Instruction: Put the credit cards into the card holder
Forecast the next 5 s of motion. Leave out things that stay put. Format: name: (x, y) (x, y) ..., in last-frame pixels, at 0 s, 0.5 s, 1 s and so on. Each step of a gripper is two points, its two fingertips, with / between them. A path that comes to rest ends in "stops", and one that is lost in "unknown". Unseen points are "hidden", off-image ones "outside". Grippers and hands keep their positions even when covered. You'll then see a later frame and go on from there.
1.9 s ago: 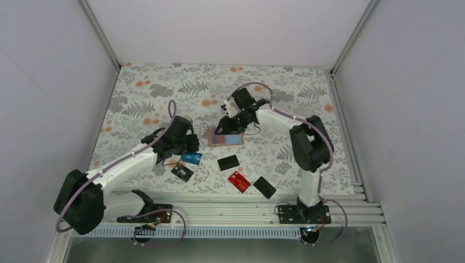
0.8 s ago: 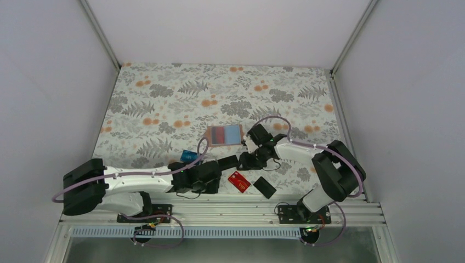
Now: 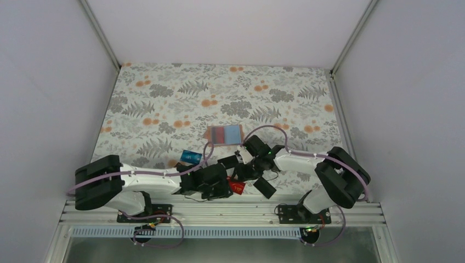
red credit card: (235, 185) (234, 186) (233, 187) (232, 187) (231, 187) (230, 181) (226, 155) (213, 127) (214, 123) (218, 128) (220, 130)
robot's left gripper: (223, 195)/(232, 193) (223, 196)/(232, 193) (225, 197)/(234, 194) (226, 197)/(232, 194) (228, 191)/(230, 191) (228, 186)/(228, 186) (226, 160)/(226, 160) (212, 132)/(212, 132) (214, 128)/(214, 128) (217, 133)/(217, 133) (218, 134)/(218, 134)
robot's right gripper: (232, 180)/(239, 179) (234, 183)/(241, 182) (234, 187)/(241, 186) (231, 191)/(238, 189) (229, 188)/(236, 187) (228, 184)/(235, 183) (229, 152)/(236, 151) (238, 130)/(245, 131) (235, 128)/(241, 130) (236, 131)/(241, 133) (237, 132)/(242, 134)

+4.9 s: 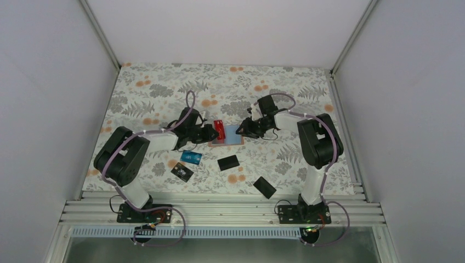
red credit card: (219, 130) (220, 131) (220, 131) (221, 132) (221, 133) (221, 134) (222, 135) (224, 135) (226, 135) (229, 135) (230, 134)
robot's left gripper: (218, 134)/(218, 134) (219, 135)/(219, 135) (219, 135)/(219, 135) (220, 137)/(220, 137) (220, 139)/(220, 139) (222, 139)/(222, 139) (223, 139)/(223, 139) (223, 139)/(224, 139) (225, 139)/(225, 139) (227, 139)/(227, 139) (229, 139)/(229, 139)

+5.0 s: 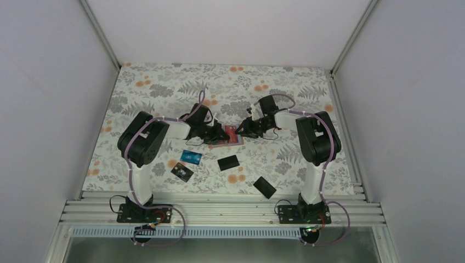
robot's left gripper: (229, 139)/(229, 139) (230, 139)/(230, 139) (227, 140)/(229, 139) (222, 138)/(226, 137) (218, 134)/(221, 134) (226, 134)/(226, 134) stops
robot's right gripper: (236, 133)/(240, 135) (236, 133)/(240, 135) (236, 133)/(241, 135) (240, 129)/(245, 131) (239, 122)/(244, 124) (236, 130)/(241, 132) (236, 133)/(241, 135) (236, 134)/(241, 137) (234, 136)/(239, 138) (233, 135)/(238, 137) (229, 136)/(235, 138)

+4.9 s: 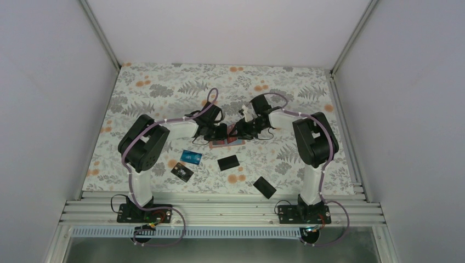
robot's left gripper: (227, 137)/(227, 137) (226, 136)/(227, 136) (215, 134)/(215, 134) (196, 140)/(197, 140) (199, 152)/(199, 152) (208, 164)/(209, 164) (227, 175)/(228, 175) (252, 171)/(253, 171) (260, 171)/(260, 171) (262, 175)/(262, 175) (260, 177)/(260, 177)
robot's right gripper: (229, 136)/(235, 138) (226, 134)/(232, 136) (220, 131)/(226, 132) (207, 135)/(212, 136) (223, 137)/(230, 137) (252, 159)/(262, 161) (260, 170)/(270, 173) (260, 179)/(275, 184) (261, 191)/(278, 197) (258, 194)/(273, 201) (258, 192)/(269, 199)

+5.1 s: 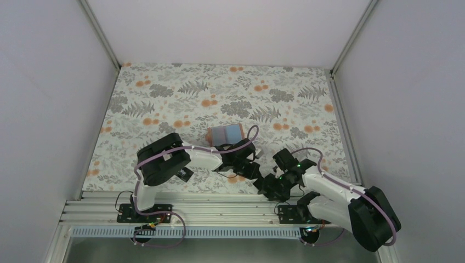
black credit card: (264, 187) (263, 185) (260, 171) (255, 148) (251, 121) (246, 90) (241, 63) (237, 60) (233, 58) stops
robot's left gripper: (260, 177)/(260, 177) (260, 176)/(260, 176) (257, 174)/(258, 174) (246, 152)/(246, 152) (223, 124)/(231, 124) (217, 94)/(225, 93) (219, 74)/(224, 74) (226, 70)/(229, 70) stops
robot's right gripper: (259, 192)/(269, 199) (261, 192)/(268, 196) (262, 186)/(263, 187) (257, 164)/(257, 164) (247, 121)/(247, 121) (245, 84)/(246, 85) (240, 75)/(240, 76) (236, 73)/(236, 74) (232, 73)/(232, 73) stops

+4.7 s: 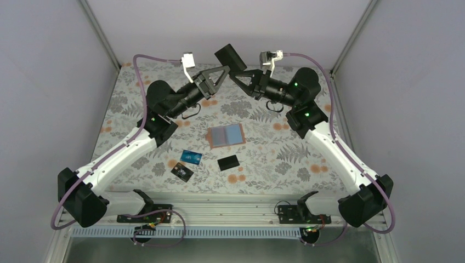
black credit card: (230, 59) (230, 57) (227, 71) (224, 94) (220, 118) (222, 126) (222, 130) (222, 131) (222, 132) (223, 134) (225, 135)
robot's left gripper: (227, 68)/(228, 68) (228, 67)/(228, 67) (221, 70)/(221, 70) (212, 98)/(212, 98) (217, 121)/(217, 121) (220, 129)/(220, 129) (219, 133)/(220, 133) (220, 134)/(220, 134) (220, 134)/(221, 134) (222, 137)/(222, 137) (224, 137)/(224, 137)
robot's right gripper: (230, 75)/(230, 75) (230, 75)/(230, 75) (232, 75)/(236, 78) (250, 97)/(258, 101) (246, 114)/(254, 119) (244, 121)/(251, 125) (243, 125)/(248, 128) (243, 126)/(248, 129) stops

